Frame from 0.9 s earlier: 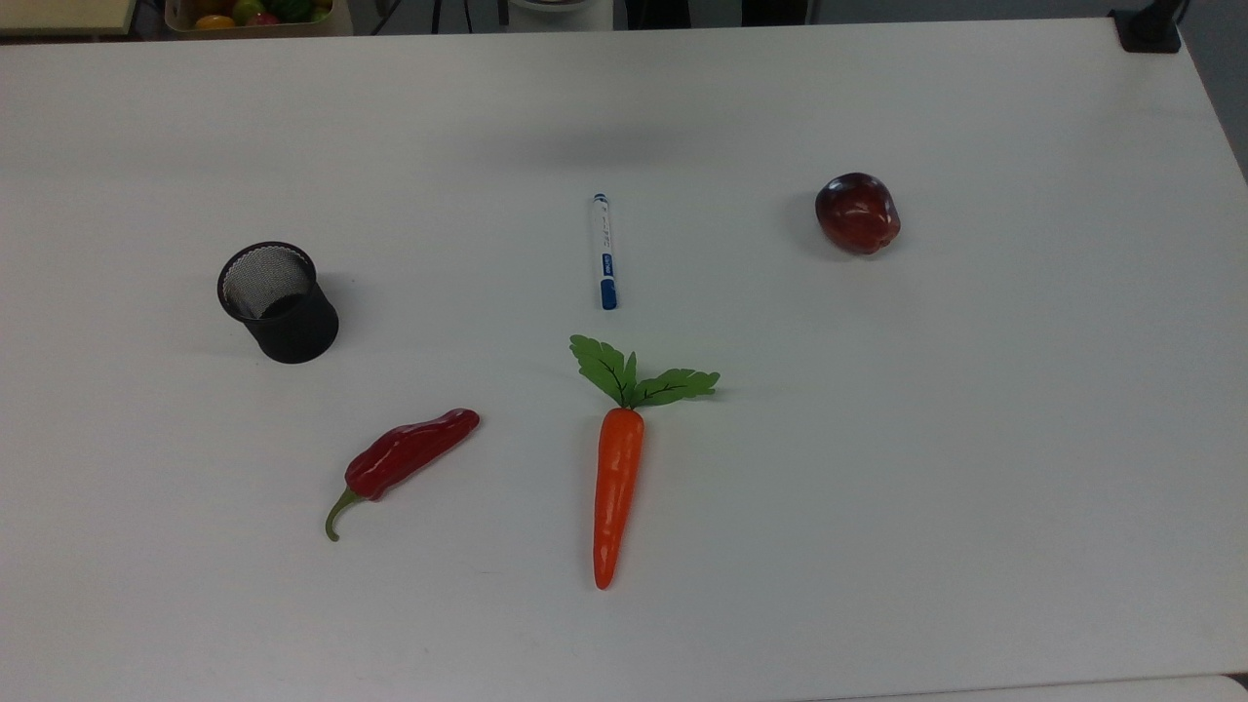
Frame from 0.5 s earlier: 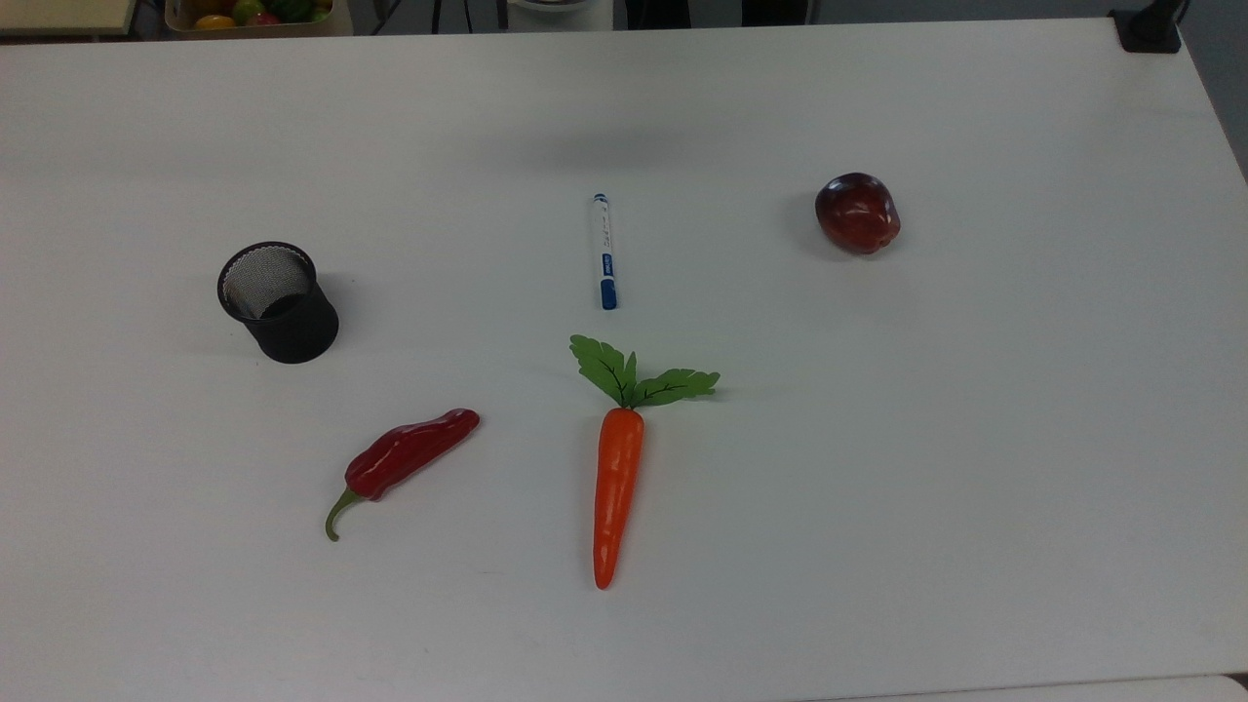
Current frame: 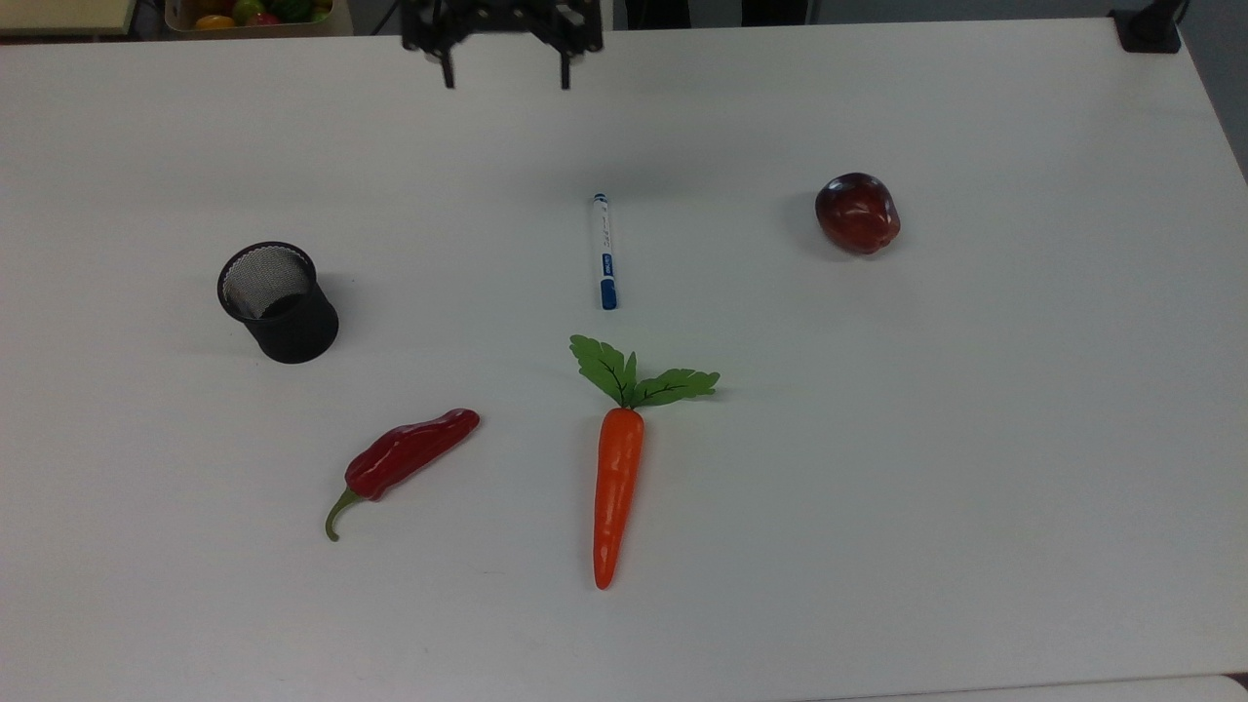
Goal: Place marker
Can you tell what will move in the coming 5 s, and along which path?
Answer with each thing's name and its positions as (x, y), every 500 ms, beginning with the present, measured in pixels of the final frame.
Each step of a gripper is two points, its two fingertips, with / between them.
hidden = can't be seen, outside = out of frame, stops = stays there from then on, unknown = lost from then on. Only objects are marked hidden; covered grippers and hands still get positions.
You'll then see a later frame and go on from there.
white marker with blue cap: (605, 252) (605, 252) (605, 252) (608, 252) (610, 249) (604, 228) (551, 165) (393, 136) (265, 197) (186, 265) (221, 304)
black two-finger gripper: (450, 88)/(565, 88) (527, 174)/(625, 170) (554, 240)/(639, 238) (583, 263)/(628, 262) (599, 274)/(619, 275) (592, 253)/(614, 253) (536, 187)/(559, 190) (371, 155)/(397, 161) (240, 211)/(264, 220) (159, 275)/(182, 285) (194, 316)/(216, 326)

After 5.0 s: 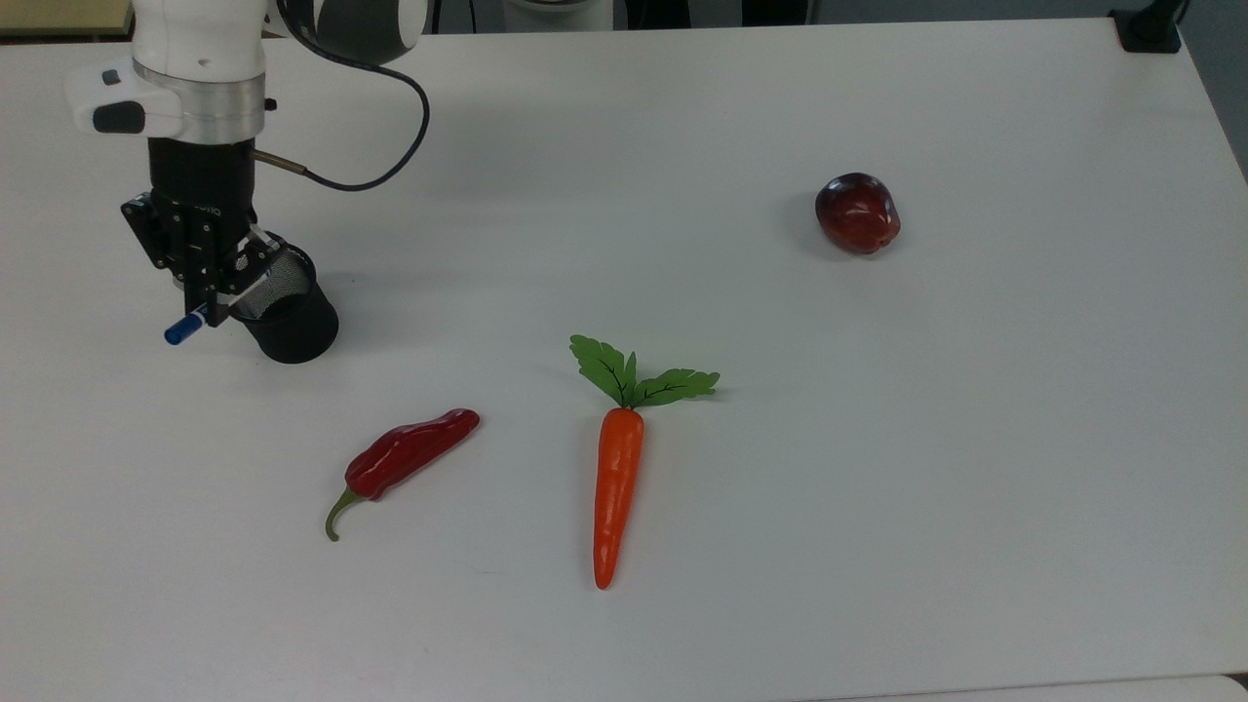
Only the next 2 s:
white marker with blue cap: (220, 304) (240, 304) (265, 301) stops
black two-finger gripper: (193, 316)/(215, 326) (215, 316)/(238, 326) (177, 288)/(263, 321) (218, 301)/(319, 322) (355, 242)/(470, 260)

